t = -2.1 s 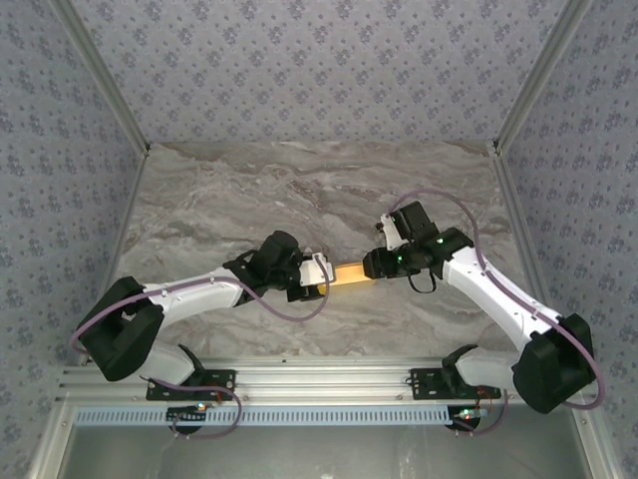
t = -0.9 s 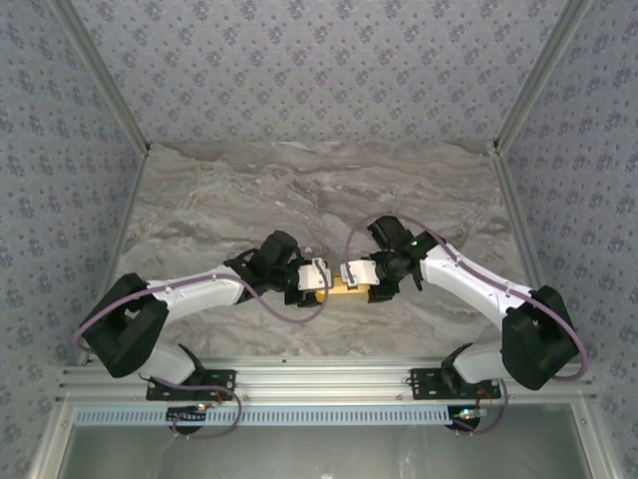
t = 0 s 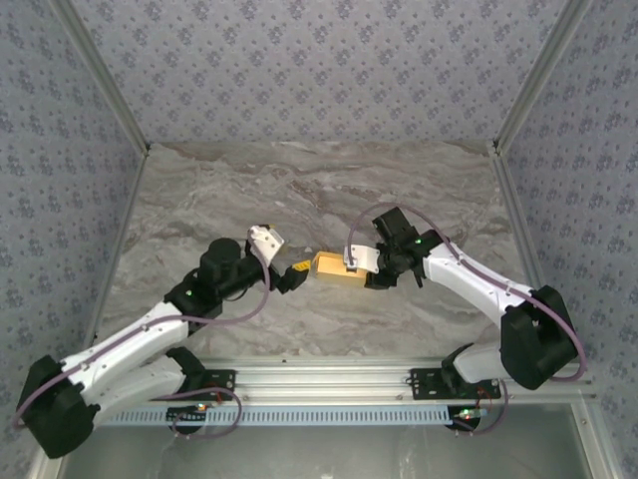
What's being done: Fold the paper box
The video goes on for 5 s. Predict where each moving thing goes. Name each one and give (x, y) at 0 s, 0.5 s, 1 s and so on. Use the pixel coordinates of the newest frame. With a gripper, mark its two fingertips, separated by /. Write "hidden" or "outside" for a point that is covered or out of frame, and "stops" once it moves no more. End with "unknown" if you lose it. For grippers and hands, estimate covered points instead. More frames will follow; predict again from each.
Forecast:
yellow paper box: (344, 270) (342, 265) (344, 265) (345, 265) (344, 264) (343, 263) (341, 265) (341, 266) (342, 266) (340, 262) (339, 257)
robot's left gripper: (284, 236)/(309, 263) (300, 236)/(322, 247) (313, 237)/(327, 240) (315, 242)/(328, 245) (312, 249)/(326, 251) (317, 251)/(329, 252) (312, 251)/(325, 252) (313, 246)/(323, 247) (314, 252)/(323, 253) (310, 251)/(318, 252) (308, 242)/(319, 244)
robot's right gripper: (366, 281)/(367, 267) (364, 278)/(366, 264) (364, 278)/(367, 264) (364, 277)/(367, 263) (363, 276)/(366, 262) (362, 275)/(365, 262) (361, 277)/(363, 263) (361, 277)/(363, 263) (361, 277)/(363, 262) (359, 274)/(360, 259) (358, 269)/(360, 256)

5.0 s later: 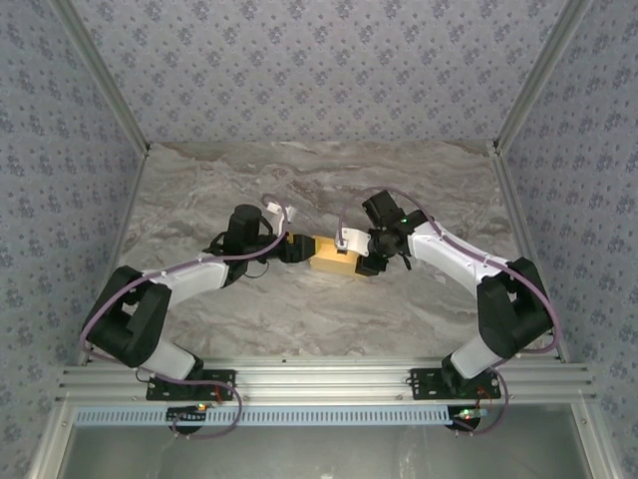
yellow paper box: (339, 257) (341, 271) stops
robot's left gripper: (309, 242)/(319, 245) (301, 239)/(309, 253) (306, 252)/(309, 269) (298, 247)/(302, 265) (311, 251)/(312, 269) (313, 261)/(312, 274) (304, 253)/(303, 272) (314, 258)/(313, 276) (299, 244)/(299, 263) (313, 253)/(312, 271) (312, 259)/(311, 271)
robot's right gripper: (357, 269)/(360, 256) (361, 280)/(360, 267) stops

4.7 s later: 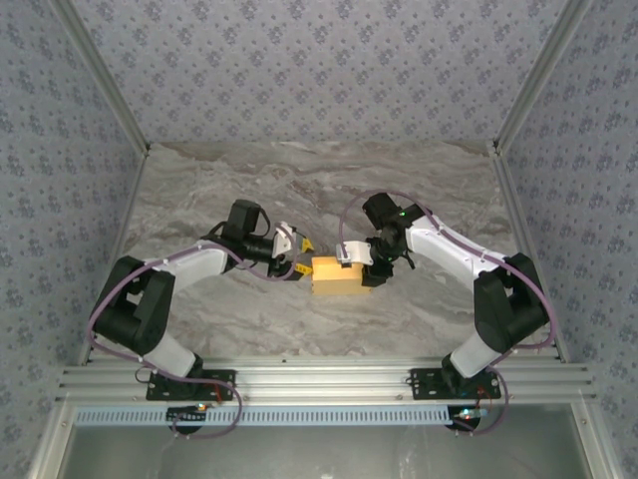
robot's left gripper: (313, 253)/(312, 271) (313, 262)/(311, 275) (312, 265)/(311, 275) (313, 267)/(312, 276) (313, 268)/(311, 278) (313, 270)/(311, 277) (312, 273)/(311, 279) (312, 278)/(310, 284) (309, 270)/(307, 282) (310, 266)/(308, 278) (315, 266)/(313, 275)

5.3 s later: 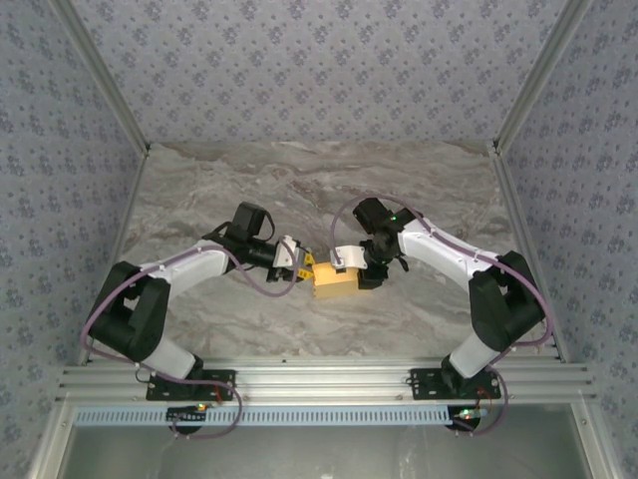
robot's left gripper: (314, 268)/(313, 276) (314, 272)/(313, 277) (314, 277)/(314, 280) (311, 285)/(311, 288) (305, 265)/(305, 277) (270, 222)/(301, 224) (304, 254)/(331, 273) (319, 252)/(336, 285) (327, 259)/(339, 284) (328, 266)/(336, 284) (328, 269)/(334, 283)
robot's right gripper: (359, 285)/(357, 271) (360, 285)/(358, 269) (359, 284)/(357, 267) (354, 289)/(351, 260) (354, 252)/(370, 218) (398, 239)/(425, 251) (391, 250)/(411, 259) (379, 248)/(397, 260) (377, 250)/(394, 260) (376, 252)/(389, 260) (371, 261)/(387, 269)

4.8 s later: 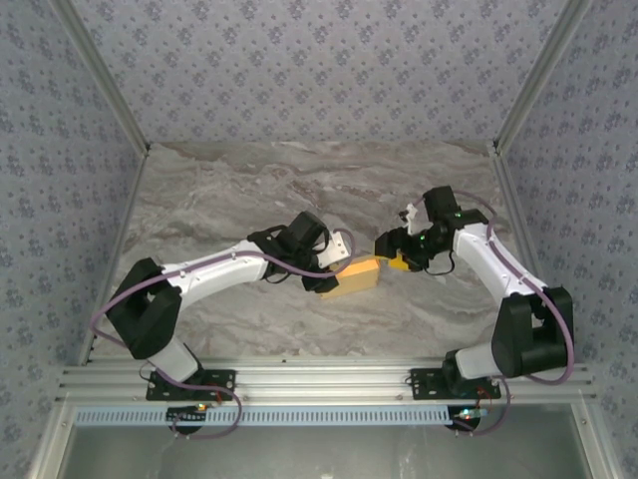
robot's right gripper: (373, 256)/(388, 265) (373, 256)/(394, 265) (368, 256)/(386, 264) (364, 256)/(379, 263) (370, 259)/(391, 264) (390, 266)/(408, 258) (386, 259)/(397, 251) (382, 264)/(393, 255) (383, 261)/(386, 259) stops

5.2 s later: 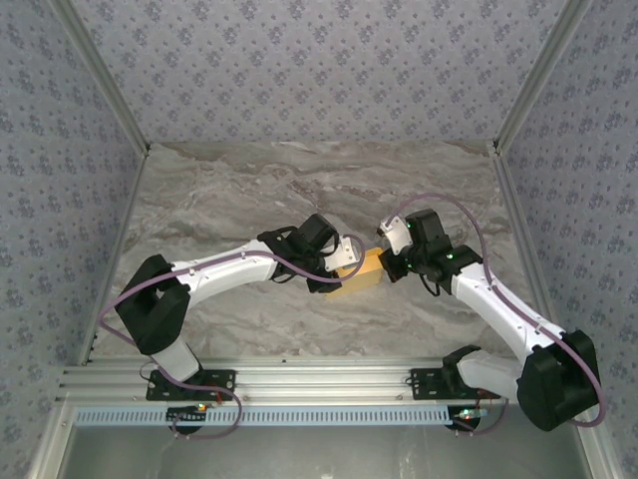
robot's right gripper: (381, 258)/(381, 258) (379, 258)/(380, 258) (379, 258)/(379, 257) (380, 257)/(380, 257) (378, 257)/(378, 257) (379, 258)/(379, 258) (379, 262)/(380, 261) (375, 275)/(383, 266) (393, 262)/(403, 247) (395, 235)/(414, 249) (374, 245)/(384, 273)

